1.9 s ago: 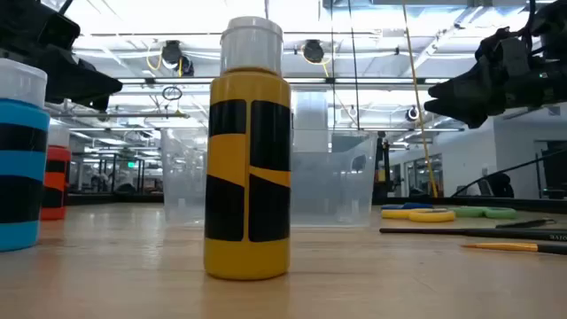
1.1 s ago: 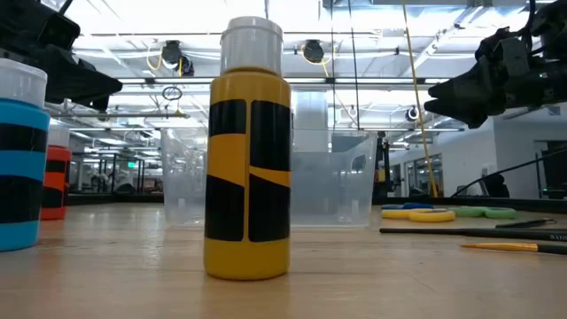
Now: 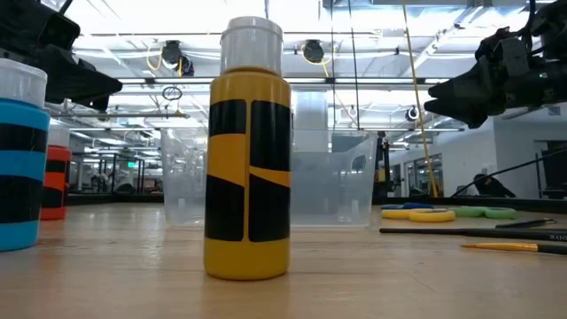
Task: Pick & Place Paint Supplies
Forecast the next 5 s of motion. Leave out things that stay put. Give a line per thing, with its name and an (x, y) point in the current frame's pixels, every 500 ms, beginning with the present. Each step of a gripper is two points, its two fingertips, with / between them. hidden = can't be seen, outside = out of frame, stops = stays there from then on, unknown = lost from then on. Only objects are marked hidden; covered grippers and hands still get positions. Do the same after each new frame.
robot's right gripper: (431, 116)/(428, 125) (431, 116)/(428, 125) (431, 116)/(428, 125) (431, 116)/(428, 125) (430, 111)/(427, 121) (427, 96)/(426, 113) (427, 121)/(430, 141) (422, 80)/(418, 104) (412, 56)/(401, 83) (380, 163)/(395, 168) (402, 199)/(419, 200)

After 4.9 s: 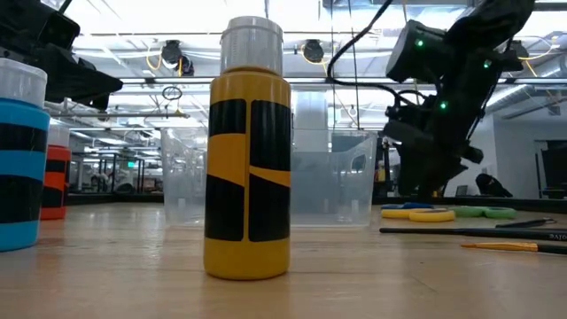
blue scissors: (408, 207) (408, 207) (408, 207) (400, 181) (367, 143) (324, 104) hidden hidden hidden hidden hidden
robot's right gripper: (404, 195)/(421, 196) (404, 217)/(422, 216) (415, 218)/(420, 217) (406, 196)/(408, 196) (361, 132)/(362, 133) (314, 102)/(315, 103) (264, 113)/(265, 114) (247, 115)/(249, 117) (263, 135)/(265, 136) (264, 136)/(267, 139) (256, 119)/(264, 128)

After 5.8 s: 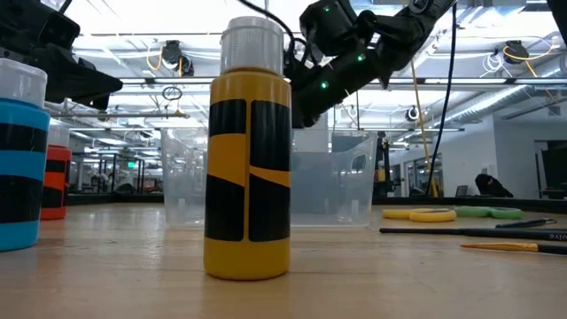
robot's left gripper: (122, 87)/(119, 86) (122, 87)/(119, 86) (122, 87)/(119, 86) (138, 48)/(136, 45) (192, 65)/(195, 57) (254, 145)/(257, 161) (258, 148)/(258, 163) (248, 134)/(255, 133) (247, 159)/(259, 160) (233, 153)/(244, 158) (235, 160)/(246, 166)
robot's right gripper: (254, 136)/(262, 135) (258, 133)/(266, 133) (360, 65)/(359, 70) (416, 41)/(414, 46) (418, 48)/(415, 52) (418, 48)/(415, 52) (418, 53)/(415, 57) stops

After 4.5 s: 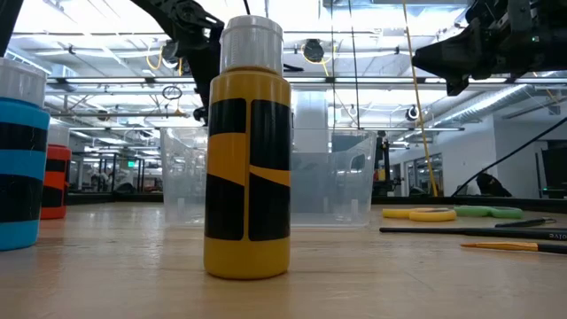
robot's left gripper: (233, 153)/(244, 158) (235, 160)/(246, 166) (235, 166)/(242, 169) (250, 159)/(250, 159) (261, 152)/(263, 158) (259, 170)/(260, 176) (259, 166)/(259, 168) (268, 136)/(269, 136) (267, 133)/(268, 132) (258, 139)/(264, 134) (244, 145)/(251, 142)

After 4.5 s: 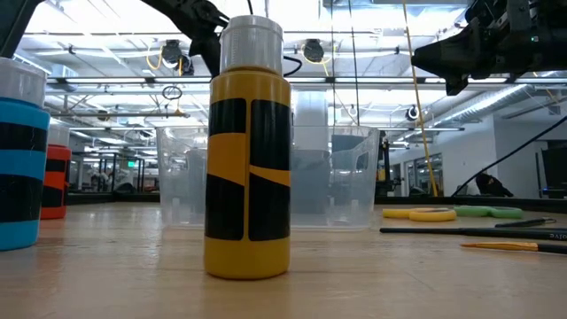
black paintbrush with silver ferrule: (525, 223) (525, 223) (525, 223) (525, 223) (525, 223) (525, 223) (525, 223) (525, 223) (518, 222) (481, 218) (483, 219)
robot's left gripper: (258, 139)/(264, 134) (244, 145)/(251, 142) (252, 140)/(257, 139) (278, 82)/(281, 74) (206, 50)/(200, 35) (189, 92)/(184, 82) (187, 96)/(182, 84) (187, 96)/(182, 84) (195, 87)/(190, 72) (208, 111)/(206, 100) (216, 76)/(211, 59)
robot's right gripper: (414, 52)/(412, 56) (414, 52)/(412, 56) (414, 54)/(412, 58) (417, 73)/(415, 77) (403, 52)/(400, 60) outside (440, 92)/(420, 115) outside/(538, 182) (548, 217)/(547, 217) (541, 224)/(541, 224) (556, 228)/(556, 228)

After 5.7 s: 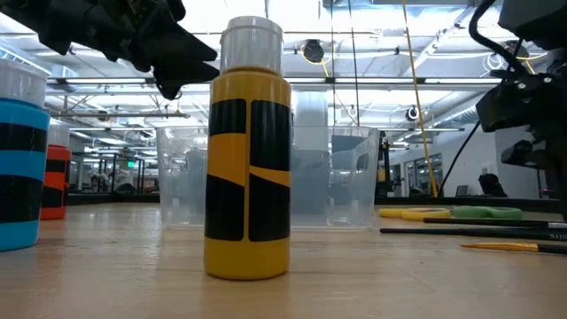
clear plastic bin: (267, 177) (267, 177) (267, 177) (267, 177) (267, 177) (267, 177) (267, 177) (261, 177) (261, 175) (258, 176) (255, 176)
black paintbrush with silver ferrule: (500, 223) (504, 225) (509, 226) (501, 227) (501, 227) (501, 227) (501, 227) (492, 228) (478, 227) stops
long black paintbrush: (478, 233) (478, 233) (478, 233) (478, 233) (478, 233) (478, 233) (478, 233) (470, 230) (447, 221) (447, 213) (447, 206)
orange-tipped paintbrush: (521, 247) (521, 247) (521, 247) (521, 247) (521, 247) (521, 247) (521, 247) (521, 247) (521, 247) (528, 250) (534, 252)
robot's left gripper: (224, 75)/(218, 58) (279, 73)/(275, 55) (356, 61)/(357, 46) (291, 18)/(290, 1) (276, 49)/(275, 36) (271, 56)/(271, 45) (273, 62)/(274, 52) stops
robot's right gripper: outside outside outside (537, 197)/(536, 197) (474, 1)/(435, 44) outside outside outside (554, 258)/(554, 258) (519, 222)/(519, 222) (515, 220)/(515, 220)

